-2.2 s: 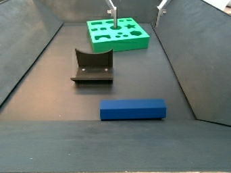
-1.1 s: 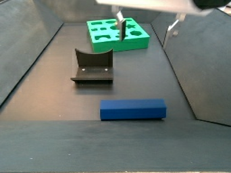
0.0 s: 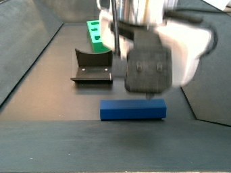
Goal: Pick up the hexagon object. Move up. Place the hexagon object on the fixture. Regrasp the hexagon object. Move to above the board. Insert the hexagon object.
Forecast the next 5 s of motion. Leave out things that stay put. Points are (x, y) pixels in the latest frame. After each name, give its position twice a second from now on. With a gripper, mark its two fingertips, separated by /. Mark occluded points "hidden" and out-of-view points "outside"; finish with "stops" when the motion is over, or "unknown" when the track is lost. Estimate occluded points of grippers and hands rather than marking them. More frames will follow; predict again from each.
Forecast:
blue hexagonal prism: (133, 109) (133, 109) (134, 109) (132, 106) (130, 104) (127, 102) (125, 100) (125, 95) (126, 81) (128, 60) (127, 39)
gripper: (122, 77)/(148, 95) (123, 88)/(147, 107) (136, 94)/(154, 115) (136, 93)/(153, 114) (134, 90)/(149, 111) (138, 95)/(144, 104) (137, 96)/(143, 105) (137, 89)/(144, 98) (139, 79)/(146, 88) (141, 62)/(149, 71) (145, 39)/(155, 47)

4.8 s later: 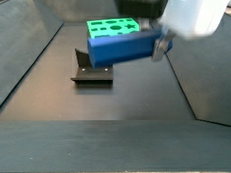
blue hexagonal prism: (129, 47) (120, 33) (107, 24) (97, 19) (93, 20) (92, 21) (95, 22) (96, 23) (97, 37) (96, 47) (94, 53)
gripper: (144, 49)/(153, 58) (132, 28)/(144, 34) (115, 20)/(129, 25) (100, 19)/(116, 23) (89, 15)/(104, 18) (87, 12)/(100, 14) (88, 10)/(101, 11) (88, 9)/(101, 9) (90, 21)/(102, 21) (91, 41)/(102, 41) (83, 41)/(108, 41)

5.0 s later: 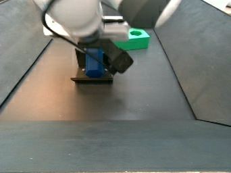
gripper: (83, 41)/(108, 41) (80, 22)/(107, 22) (76, 3)/(104, 2) outside outside outside outside outside outside outside (80, 21)/(108, 19)

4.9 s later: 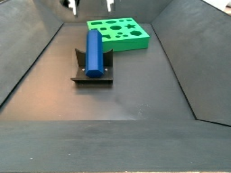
blue hexagonal prism: (94, 53) (94, 53) (88, 45) (82, 36) (69, 13) (59, 1) hidden hidden hidden hidden hidden
gripper: (79, 17)/(108, 14) (81, 36)/(107, 34) (89, 45)/(100, 44) (76, 27)/(89, 26) (64, 3)/(78, 2) outside outside outside outside outside outside

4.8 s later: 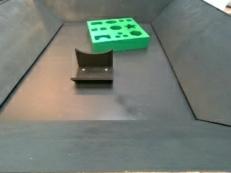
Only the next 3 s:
blue hexagonal prism: hidden hidden (136, 0) (136, 2) (136, 4) (137, 10) (138, 16)
gripper: outside outside outside outside outside outside (132, 3)/(142, 3)

